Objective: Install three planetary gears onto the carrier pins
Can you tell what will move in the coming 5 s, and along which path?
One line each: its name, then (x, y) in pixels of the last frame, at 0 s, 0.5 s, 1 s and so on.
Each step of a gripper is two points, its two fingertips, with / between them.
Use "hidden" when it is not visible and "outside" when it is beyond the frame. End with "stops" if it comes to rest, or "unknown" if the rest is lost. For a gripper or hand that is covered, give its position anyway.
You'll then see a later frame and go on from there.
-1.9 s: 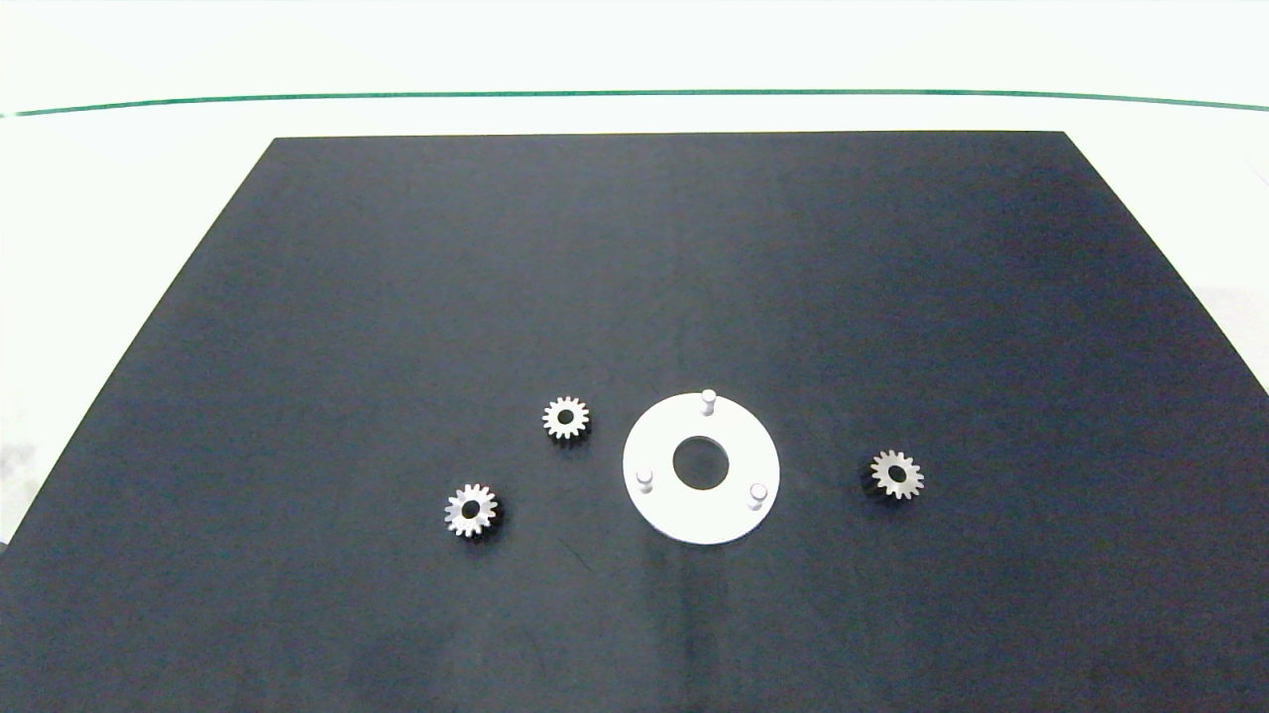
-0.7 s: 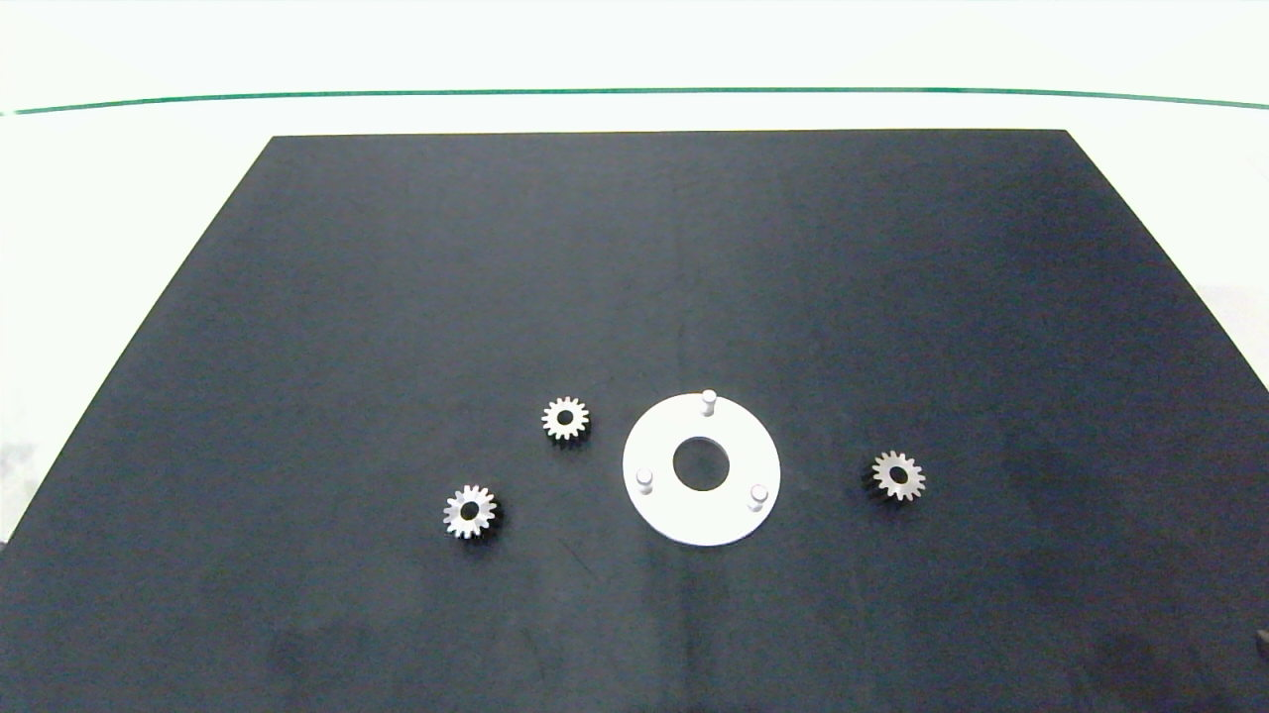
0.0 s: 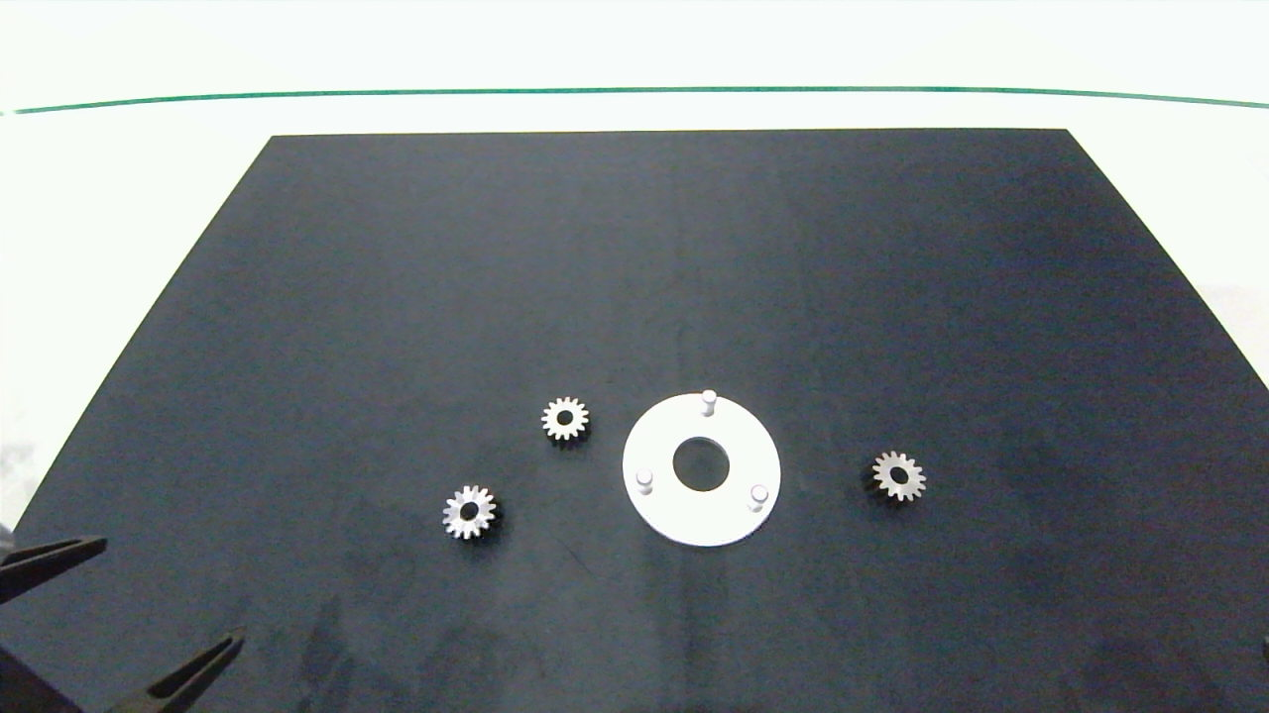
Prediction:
robot's left gripper: (85, 563)/(223, 651) (270, 578)/(368, 674) (341, 534)/(434, 614) (375, 517)/(466, 590) (398, 497)/(487, 566) (417, 489)/(501, 557) (425, 486)/(496, 544) (440, 499)/(496, 546) (453, 501)/(496, 537) (460, 505)/(490, 530) (465, 511)/(483, 526)
robot's right gripper: outside outside (1267, 617)/outside (1221, 598)/outside (1218, 606)/outside (1222, 605)/outside (1231, 606)/outside (1235, 608)/outside stops

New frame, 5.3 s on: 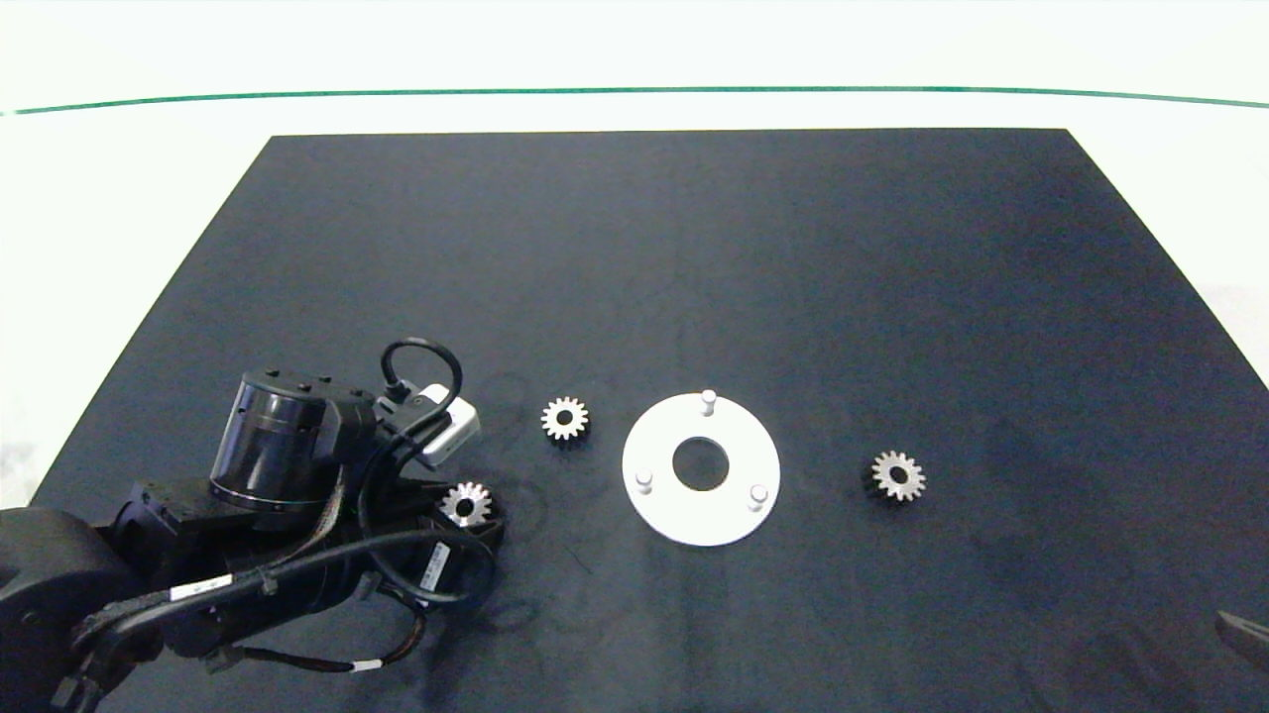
small silver gear: (468, 507) (466, 498) (467, 489) (482, 479) (511, 475) (545, 475) (577, 472) (608, 469) (635, 470) (640, 473) (645, 475)
robot's left gripper: (467, 513)/(478, 522) (464, 496)/(475, 505) (466, 489)/(477, 497) (477, 482)/(477, 482) (511, 479)/(511, 479) (548, 482)/(548, 482) (602, 484)/(602, 484) (615, 478)/(615, 478) (637, 477)/(637, 477) stops

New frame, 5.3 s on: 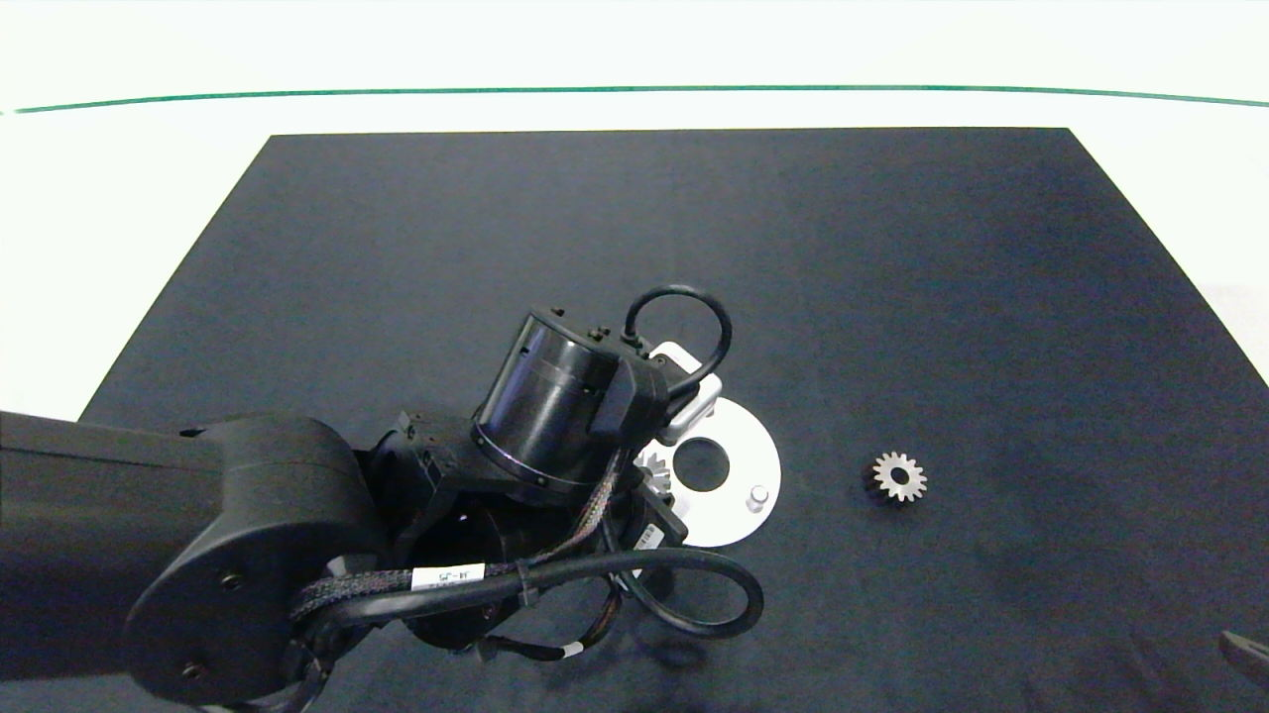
robot's left gripper: (647, 483)/(647, 483) (661, 479)/(661, 479) (659, 480)/(659, 480) (658, 476)/(658, 476) (648, 472)/(648, 472) (643, 473)/(643, 473) (643, 476)/(643, 476) (646, 478)/(646, 478) (627, 456)/(670, 498) (607, 436)/(696, 523) (605, 420)/(696, 506)

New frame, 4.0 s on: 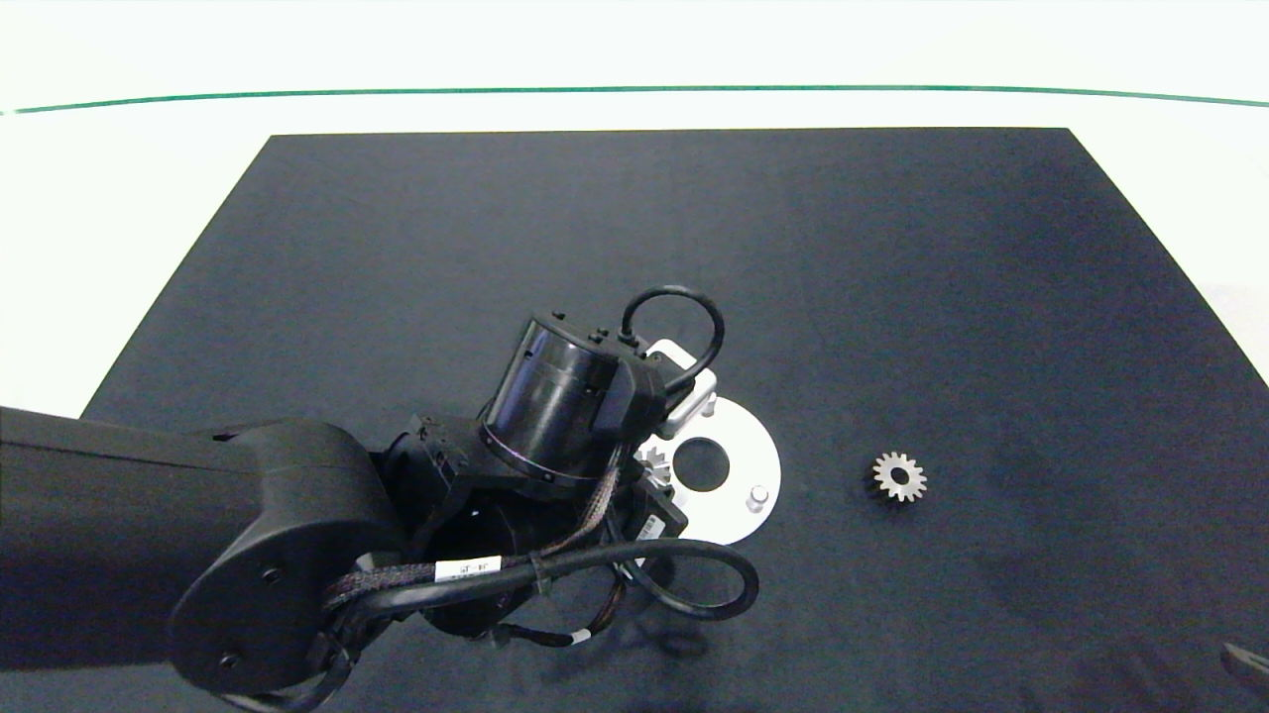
robot's left gripper: (627, 456)/(670, 498) (607, 436)/(696, 523) (605, 420)/(696, 506) (542, 371)/(632, 443) (513, 363)/(599, 428) (519, 376)/(602, 440) (522, 386)/(603, 449) (521, 390)/(601, 452) (528, 401)/(595, 454) (534, 407)/(588, 450) (539, 413)/(581, 446)

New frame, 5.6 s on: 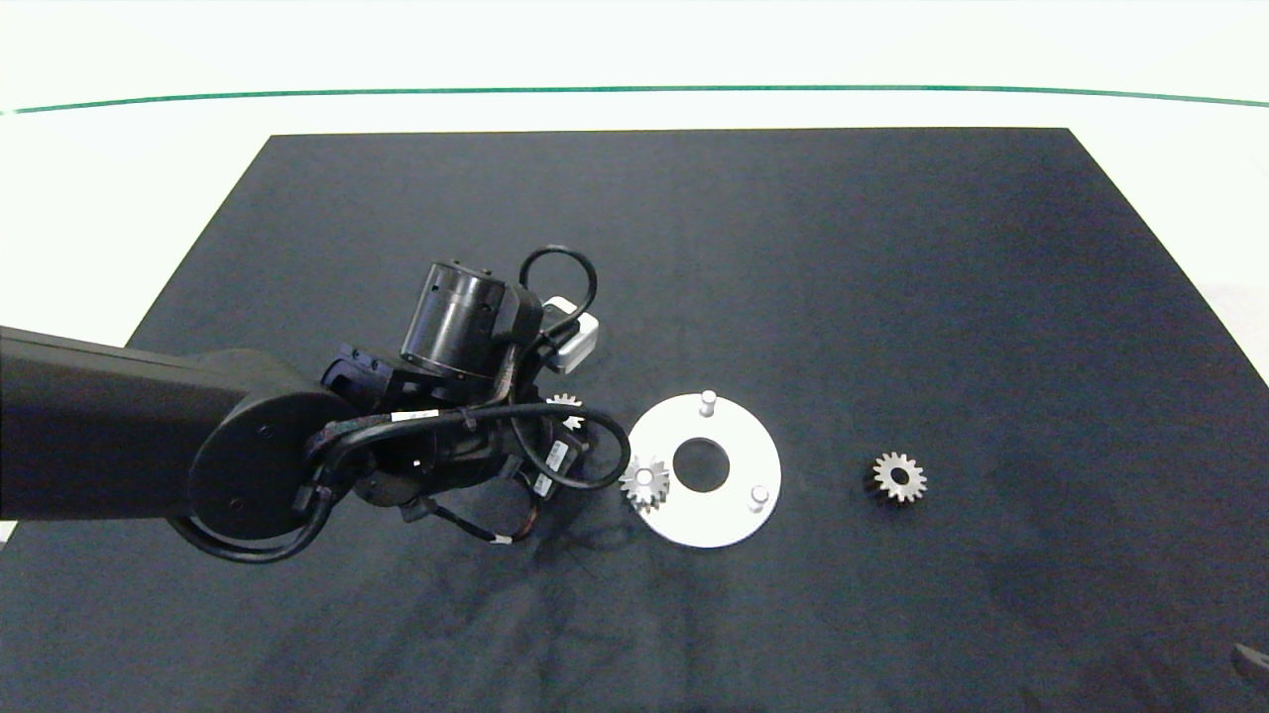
robot's left gripper: (547, 418)/(574, 439) (552, 422)/(567, 435) (559, 427)/(563, 431) (558, 424)/(559, 424) (558, 422)/(559, 422) (561, 430)/(562, 430) (523, 399)/(604, 463) (522, 397)/(602, 461) (525, 398)/(603, 460) (528, 404)/(593, 455) (535, 410)/(588, 451)

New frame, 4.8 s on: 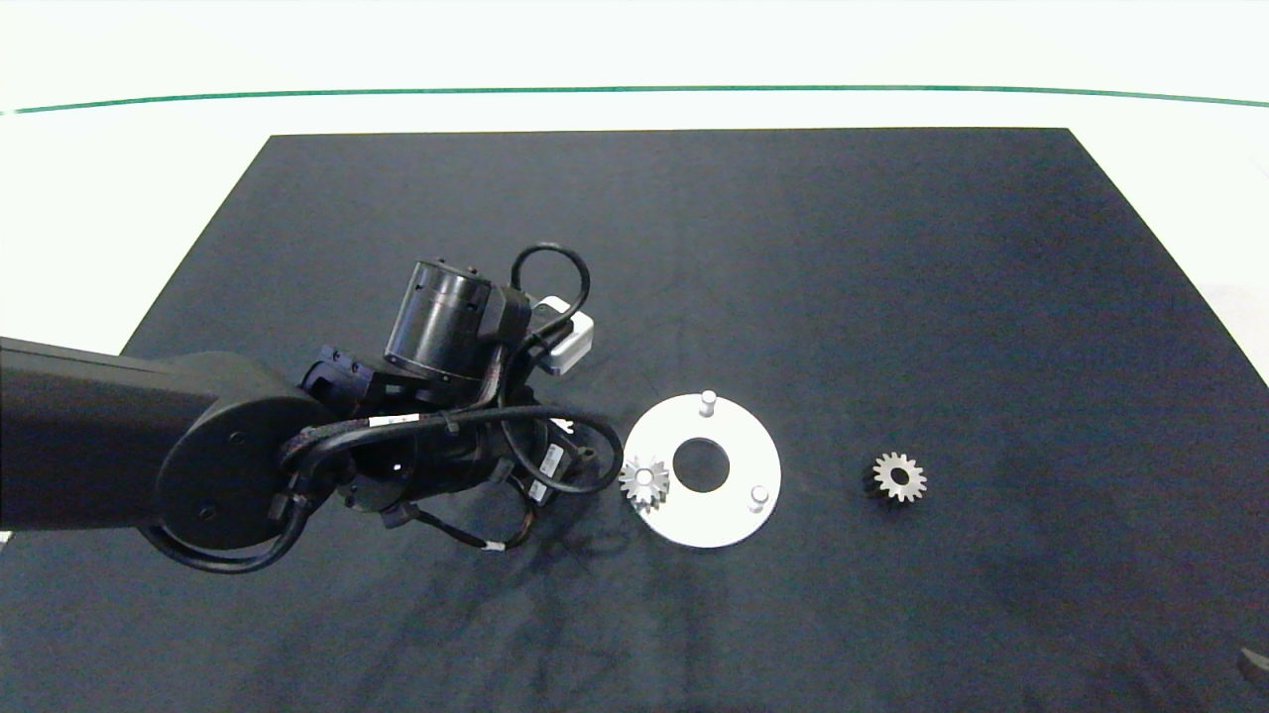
small silver gear: (559, 422) (559, 422) (562, 422) (563, 422) (563, 422) (565, 416) (568, 405) (616, 395) (680, 386) hidden hidden
robot's left gripper: (533, 410)/(590, 455) (538, 413)/(583, 449) (545, 423)/(577, 449) (552, 426)/(571, 442) (557, 431)/(566, 438) (561, 436)/(561, 436) (566, 415)/(566, 415) (606, 395)/(606, 395) (668, 375)/(668, 375) (740, 397)/(740, 397) (729, 402)/(729, 402)
robot's right gripper: (1264, 655)/outside (1265, 655)/outside (1265, 655)/outside (1265, 655)/outside (1265, 655)/outside (1267, 654)/outside (1267, 655)/outside (1267, 655)/outside outside outside outside

